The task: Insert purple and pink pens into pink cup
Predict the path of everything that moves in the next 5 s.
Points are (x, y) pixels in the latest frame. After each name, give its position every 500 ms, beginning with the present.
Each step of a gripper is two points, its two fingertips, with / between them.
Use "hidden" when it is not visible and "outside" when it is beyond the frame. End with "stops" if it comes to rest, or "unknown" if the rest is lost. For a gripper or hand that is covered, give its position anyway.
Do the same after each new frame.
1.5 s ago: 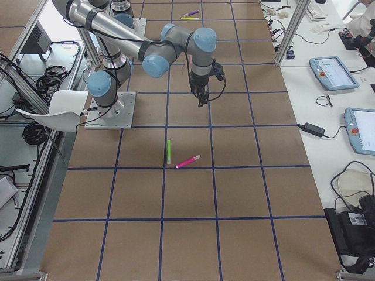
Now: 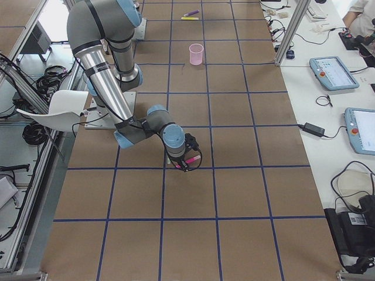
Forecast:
pink pen: (188, 162) (188, 161) (188, 161) (191, 155) (202, 134) (208, 111) (203, 85) (199, 59) (196, 43) (194, 45) (193, 48)
left gripper: (186, 172)/(183, 166) (186, 170)/(183, 165) (185, 168)/(183, 164) (188, 161)/(186, 158) (197, 140)/(195, 137) (201, 116)/(199, 114) (196, 87)/(195, 85) (190, 58)/(191, 56) (187, 39)/(188, 37) stops

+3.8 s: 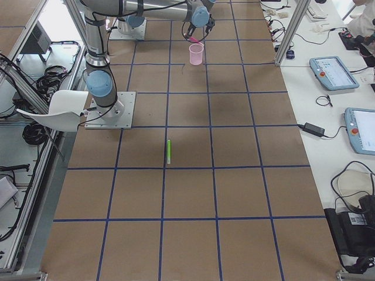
pink pen: (196, 42) (195, 44) (193, 47) (193, 49) (194, 51) stops
left gripper: (187, 39)/(188, 37) (187, 39)/(188, 38) (186, 40)/(188, 39) (191, 46)/(193, 44) (200, 56)/(201, 53) (207, 63)/(207, 59) (209, 63)/(209, 59) stops

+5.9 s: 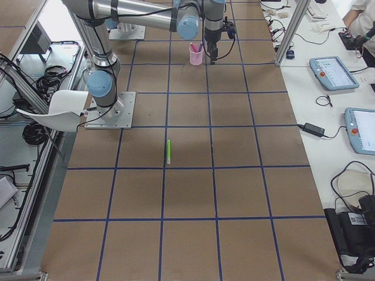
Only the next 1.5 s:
left gripper: (213, 64)/(213, 60) (213, 61)/(213, 57) (210, 52)/(210, 48) (209, 48)/(209, 44)

